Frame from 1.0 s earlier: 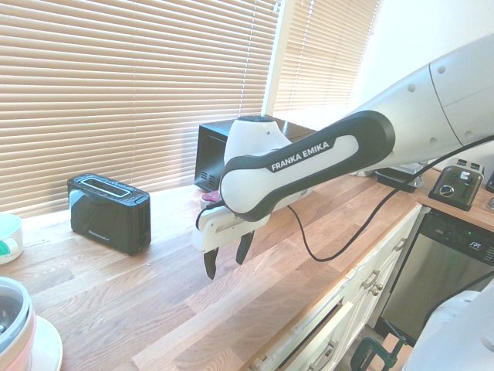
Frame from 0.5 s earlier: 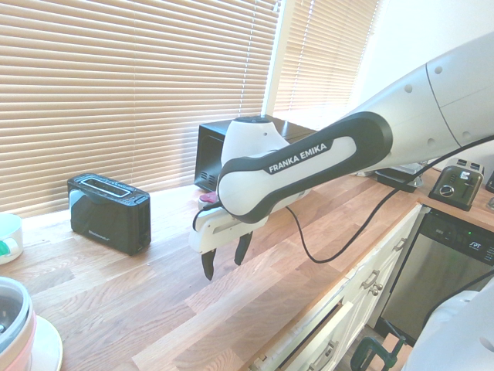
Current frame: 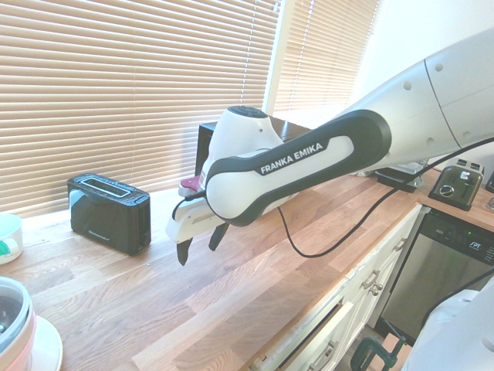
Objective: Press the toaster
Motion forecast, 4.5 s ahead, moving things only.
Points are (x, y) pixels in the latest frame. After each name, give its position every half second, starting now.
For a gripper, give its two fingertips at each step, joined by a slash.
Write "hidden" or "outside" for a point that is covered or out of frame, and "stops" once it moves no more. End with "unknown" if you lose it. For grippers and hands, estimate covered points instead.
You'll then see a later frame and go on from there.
robot gripper: (183, 265)/(212, 250) (151, 234)/(181, 222) (140, 220)/(170, 207) (137, 206)/(166, 195) (142, 204)/(165, 195) (145, 202)/(159, 196) (146, 202)/(152, 200) (142, 205)/(145, 203) (139, 207)/(142, 206) (140, 216)/(143, 215)

